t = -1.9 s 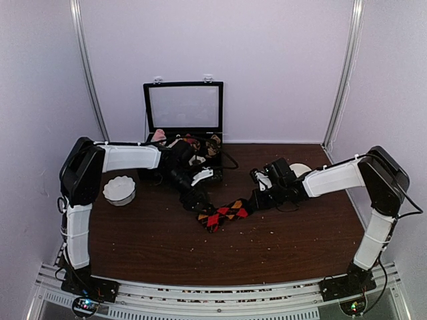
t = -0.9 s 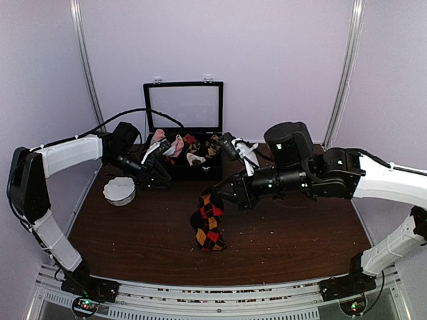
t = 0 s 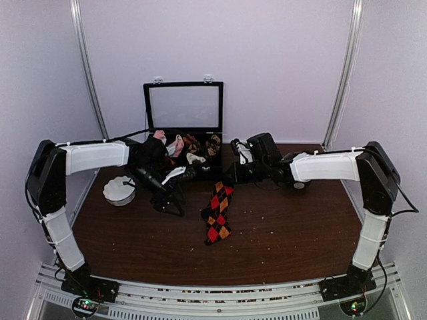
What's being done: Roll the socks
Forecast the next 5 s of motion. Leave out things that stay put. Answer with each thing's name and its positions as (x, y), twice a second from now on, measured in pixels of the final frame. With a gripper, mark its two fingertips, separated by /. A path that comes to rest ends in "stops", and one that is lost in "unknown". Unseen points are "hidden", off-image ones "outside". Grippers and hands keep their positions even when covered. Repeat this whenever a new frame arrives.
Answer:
robot's left gripper: (187, 203)/(184, 215) (208, 201)/(204, 215) (214, 203)/(215, 214) (210, 200)/(212, 212) (210, 201)/(213, 212) (212, 203)/(216, 212) (212, 203)/(216, 210) (212, 203)/(216, 209) (210, 203)/(214, 213) (176, 188)/(180, 209) (182, 211)/(178, 227)
robot's right gripper: (225, 175)/(225, 175) (224, 181)/(237, 182) (238, 215)/(248, 215) (215, 225)/(222, 226) (211, 225)/(218, 227) (207, 226)/(215, 225) (200, 231)/(208, 228) (201, 224)/(201, 224) (206, 224)/(206, 224) (214, 218)/(214, 218) (209, 210)/(209, 210)

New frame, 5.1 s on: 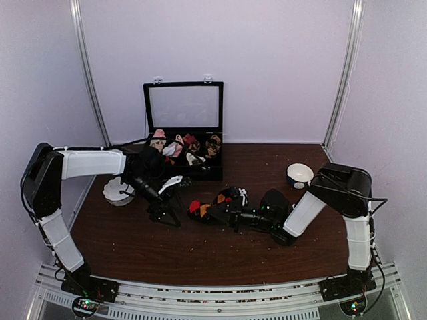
black, red and orange argyle socks: (215, 207) (213, 209) (210, 211) (206, 214) (202, 218) (198, 221) (198, 221) (202, 219) (206, 218) stops
robot's left gripper: (185, 210)/(180, 225) (189, 214)/(187, 218) (189, 223)/(187, 227) (189, 223)/(189, 223) (185, 231)/(185, 231) (179, 237)/(179, 237) (176, 239)/(176, 239) (178, 236)/(178, 236) (180, 237)/(180, 237) (182, 234)/(182, 234) (184, 235)/(184, 235)
robot's right gripper: (207, 210)/(207, 210) (205, 212)/(205, 212) (201, 212)/(201, 212) (201, 221)/(201, 221) (207, 213)/(213, 213) (208, 206)/(212, 206) (219, 204)/(222, 204) (224, 219)/(235, 211) (227, 239)/(239, 211) (210, 253)/(208, 227) (199, 243)/(193, 226)

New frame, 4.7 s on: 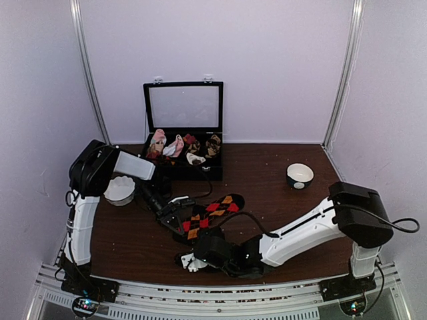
black, red and orange argyle socks: (207, 217) (208, 217) (209, 218) (210, 226) (210, 231) (210, 233) (210, 233) (209, 233) (208, 232) (208, 229) (212, 227)
robot's left gripper: (183, 234)/(183, 234) (184, 234)/(184, 233) (185, 233)/(185, 233) (178, 223)/(178, 223) (158, 184)/(161, 196) (128, 151)/(138, 161) (98, 142)/(113, 148) (159, 200)/(155, 222) (185, 228)/(175, 250) (197, 224)/(190, 241) (202, 230)/(198, 242)
robot's right gripper: (204, 252)/(200, 231) (197, 240)/(190, 224) (188, 235)/(187, 232) (196, 245)/(196, 245) (195, 261)/(196, 257) (205, 272)/(209, 243) (234, 206)/(256, 195) (229, 209)/(236, 208) (227, 208)/(231, 208) (219, 200)/(225, 199) (230, 203)/(245, 201)

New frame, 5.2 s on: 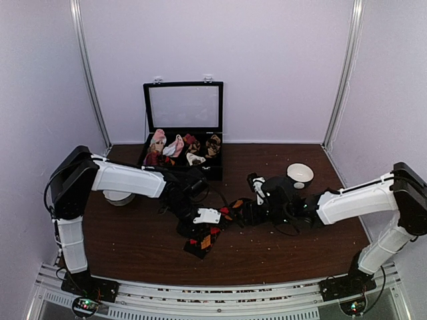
black, red and orange argyle socks: (214, 226) (224, 219) (224, 219) (223, 218) (218, 215) stops
robot's left gripper: (205, 229)/(202, 241) (215, 226)/(215, 235) (214, 226)/(216, 233) (213, 225)/(214, 233) (200, 214)/(202, 227) (189, 211)/(191, 224) (179, 211)/(182, 223) (175, 210)/(174, 225) (175, 222)/(171, 239) (197, 233)/(190, 250) (202, 234)/(197, 248)
robot's right gripper: (235, 211)/(251, 207) (227, 266)/(234, 246) (210, 260)/(212, 248) (210, 254)/(212, 246) (210, 251)/(210, 251) (212, 259)/(214, 249) (204, 251)/(206, 242) (204, 246)/(204, 246) (207, 245)/(207, 245) (207, 239)/(207, 239) (209, 241)/(209, 241)

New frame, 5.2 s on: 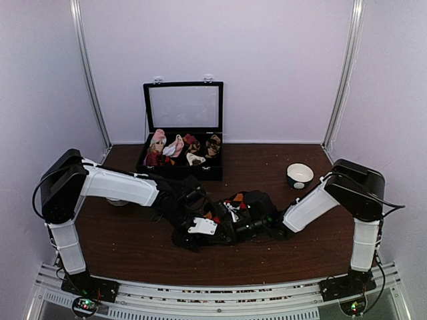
robot's left gripper: (203, 235)/(197, 251) (202, 237)/(200, 243) (204, 244)/(202, 249) (205, 242)/(204, 246) (206, 243)/(205, 246) (205, 243)/(204, 246) (205, 243)/(204, 246) (205, 243)/(204, 247) (203, 238)/(199, 248) (190, 213)/(187, 232) (199, 231)/(191, 246)
robot's right gripper: (209, 239)/(209, 239) (211, 240)/(211, 240) (228, 243)/(235, 236) (250, 243)/(272, 222) (239, 261)/(253, 238) (207, 254)/(212, 241) (209, 251)/(212, 241) (214, 246)/(215, 241) (214, 248)/(214, 248) (215, 248)/(215, 248) (214, 241)/(214, 241)

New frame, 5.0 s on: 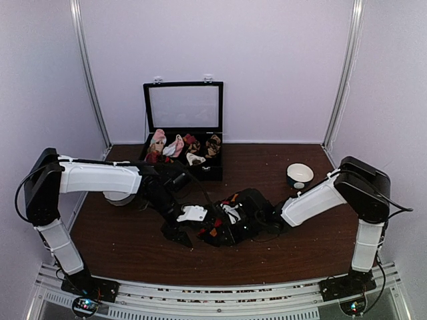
robot's left gripper: (199, 231)/(191, 246) (208, 232)/(198, 249) (202, 234)/(194, 247) (198, 235)/(192, 246) (197, 235)/(191, 248) (196, 235)/(189, 249) (199, 216)/(192, 234) (198, 238)/(190, 251) (196, 236)/(189, 247) (196, 241)/(194, 245) (200, 240)/(198, 243)
robot's right gripper: (214, 241)/(214, 241) (210, 241)/(210, 241) (209, 241)/(209, 241) (209, 242)/(209, 242) (207, 242)/(207, 242) (205, 244)/(205, 244) (204, 244)/(204, 244) (203, 244)/(204, 244) (204, 243)/(204, 243) (207, 242)/(208, 242) (210, 233)/(218, 233)

